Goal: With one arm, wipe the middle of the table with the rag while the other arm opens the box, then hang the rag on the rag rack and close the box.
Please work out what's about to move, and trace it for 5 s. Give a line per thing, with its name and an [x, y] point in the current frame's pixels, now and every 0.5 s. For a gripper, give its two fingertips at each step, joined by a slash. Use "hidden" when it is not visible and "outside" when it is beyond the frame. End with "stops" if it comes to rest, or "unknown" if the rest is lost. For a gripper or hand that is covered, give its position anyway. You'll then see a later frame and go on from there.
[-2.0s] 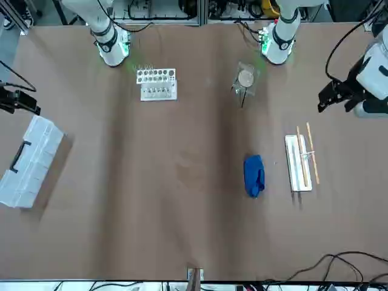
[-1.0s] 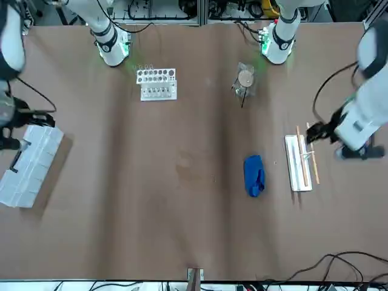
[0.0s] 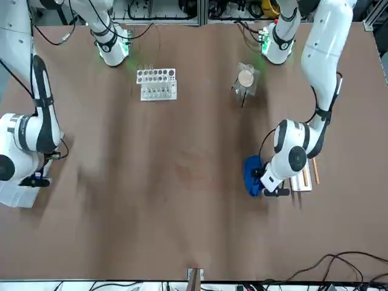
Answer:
blue rag: [254, 175] [241, 178] [228, 181] [208, 175] [182, 163] [173, 163] [178, 169] [187, 175] [195, 179] [204, 182] [190, 178]
clear plastic box with black handle: [30, 162] [30, 162] [30, 162] [30, 162] [30, 162] [30, 162] [30, 162] [29, 161] [27, 158] [25, 156] [25, 156]
left gripper: [40, 166]/[35, 162] [35, 165]/[29, 161] [30, 163]/[23, 160] [26, 161]/[19, 159] [23, 159]/[16, 156] [24, 161]/[17, 158] [24, 161]/[17, 159] outside outside outside outside
right gripper: [253, 176]/[254, 170] [239, 179]/[240, 173] [224, 181]/[226, 176] [203, 175]/[206, 170] [178, 162]/[181, 158] [168, 158]/[171, 154] [176, 169]/[178, 164] [185, 176]/[188, 171] [193, 180]/[196, 175] [201, 184]/[204, 179] [186, 176]/[188, 171]

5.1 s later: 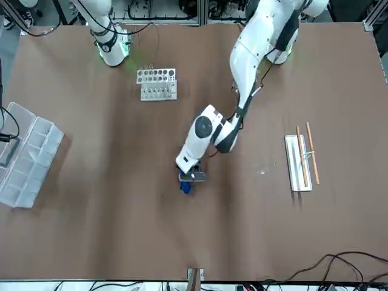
blue rag: [186, 177] [172, 163] [198, 169] [224, 175] [255, 171] [293, 159] [313, 155] [315, 160] [313, 162] [309, 163] [306, 164]
left gripper: outside [23, 145]/[19, 143] [38, 137]/[34, 133] [52, 128]/[49, 124] [52, 122]/[49, 118] [49, 121]/[46, 117] outside outside outside outside outside
right gripper: [181, 173]/[184, 169] [167, 156]/[170, 152] [197, 168]/[199, 164] [227, 180]/[229, 175] [256, 176]/[257, 173] [296, 163]/[296, 159] [317, 160]/[318, 156] [320, 166]/[321, 162] [324, 170]/[324, 165] [327, 173]/[327, 166] [333, 162]/[332, 154]

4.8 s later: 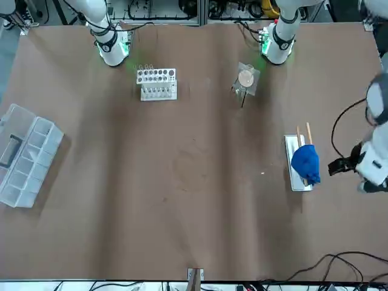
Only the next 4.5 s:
clear plastic box with black handle: [25, 156] [25, 156] [29, 159] [30, 160] stops
left gripper: outside outside [10, 144]/[9, 140] [17, 149]/[15, 145] [23, 154]/[22, 150] [29, 153]/[27, 149] [33, 144]/[32, 139] [38, 135]/[36, 130] [47, 128]/[45, 122] [54, 124]/[52, 119]
right gripper: [330, 175]/[329, 167] [337, 143]/[337, 136] [338, 109]/[338, 101] [336, 112]/[336, 105] [335, 115]/[335, 108] [334, 118]/[334, 111] [335, 119]/[335, 113] stops

